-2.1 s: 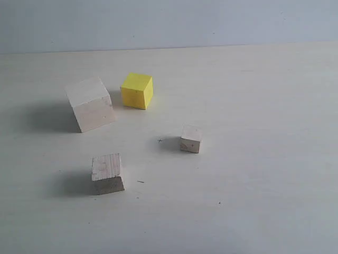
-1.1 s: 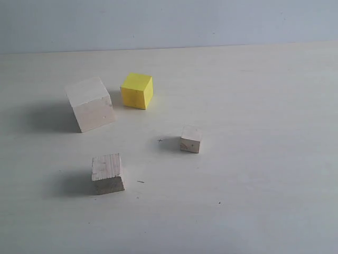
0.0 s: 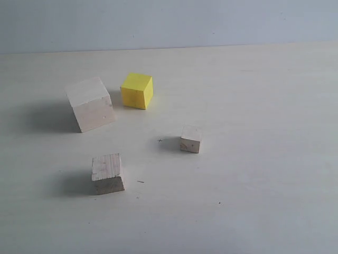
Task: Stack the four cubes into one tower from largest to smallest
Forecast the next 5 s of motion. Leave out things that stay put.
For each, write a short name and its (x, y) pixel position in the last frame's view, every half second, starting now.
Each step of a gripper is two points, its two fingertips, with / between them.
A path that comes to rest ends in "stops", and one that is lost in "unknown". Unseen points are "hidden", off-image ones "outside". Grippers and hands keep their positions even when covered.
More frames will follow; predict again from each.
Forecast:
robot's left gripper: outside outside outside outside outside outside (4, 75)/(4, 75) (41, 70)/(42, 70) (52, 79)/(52, 79) (52, 86)/(52, 86) (30, 35)/(31, 35)
robot's right gripper: outside outside outside outside outside (241, 101)/(242, 101) (236, 32)/(236, 32) (222, 74)/(222, 74) (203, 48)/(203, 48) (155, 53)/(155, 53) (150, 54)/(150, 54)

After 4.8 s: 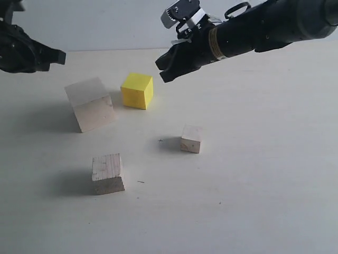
robot's left gripper: (44, 64)/(45, 64) outside outside outside outside outside outside stops
robot's right gripper: (158, 63)/(158, 63) (183, 0)/(183, 1) outside outside (245, 17)/(245, 17) (228, 45)/(228, 45) (178, 1)/(178, 1) outside outside outside outside

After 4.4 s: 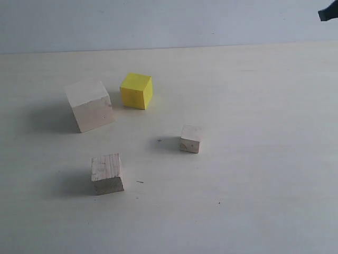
robot's right gripper: outside outside (301, 19)/(302, 19) (168, 63)/(172, 53) (153, 77)/(167, 52) (133, 80)/(147, 57) (130, 93)/(141, 70) (131, 94)/(143, 71) (132, 94)/(143, 70) (132, 93)/(143, 70) (132, 96)/(143, 73)

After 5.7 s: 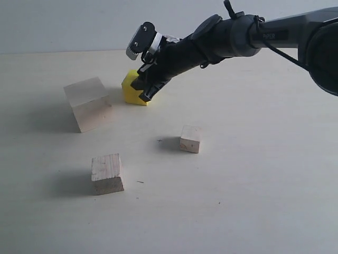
yellow cube: (137, 87) (143, 86) (143, 86) (143, 86) (142, 86) (141, 87) (137, 90) (160, 91) (188, 94) (159, 84) (127, 81)
robot's right gripper: (135, 89)/(141, 77) (141, 86)/(144, 77) (131, 63)/(161, 50) (131, 72)/(166, 71) (117, 72)/(154, 70) (121, 83)/(157, 82) (125, 82)/(150, 82) (140, 92)/(164, 85) (180, 95)/(206, 87) (159, 79)/(187, 75) (67, 55)/(101, 49)

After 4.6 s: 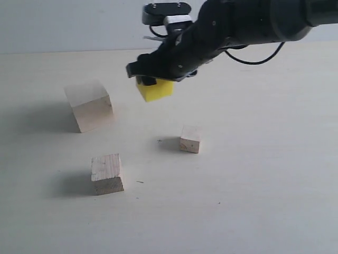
yellow cube: (154, 82) (120, 80) (86, 78) (82, 82) stops
robot's left gripper: outside outside outside outside outside outside outside outside (19, 95)/(20, 95) (31, 106)/(32, 106) (47, 104)/(47, 104)
robot's right gripper: (139, 80)/(168, 75) (63, 60)/(97, 54) (68, 78)/(99, 71) (65, 82)/(96, 75) (65, 81)/(97, 75) (54, 75)/(98, 71) (116, 55)/(116, 55) (146, 25)/(146, 25) (296, 53)/(296, 52) outside outside

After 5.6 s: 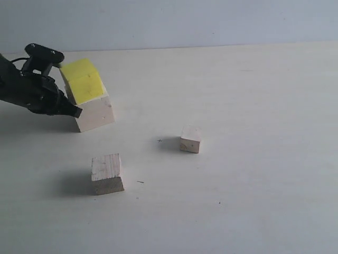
yellow cube: (82, 81) (104, 78) (126, 75) (133, 75) (142, 75) (151, 77) stops
large pale wooden cube: (90, 104) (110, 101) (130, 98) (137, 98) (145, 99) (154, 101) stops
robot's left gripper: (64, 106)/(64, 106) (88, 99)/(88, 99) (108, 94)/(108, 94) (116, 95)/(117, 95) (125, 97)/(126, 98) (130, 89)/(130, 89) (103, 38)/(104, 39) outside outside outside (67, 66)/(68, 66)
robot's right gripper: outside outside outside outside outside outside (274, 50)/(275, 50) outside outside outside (264, 59)/(264, 59)

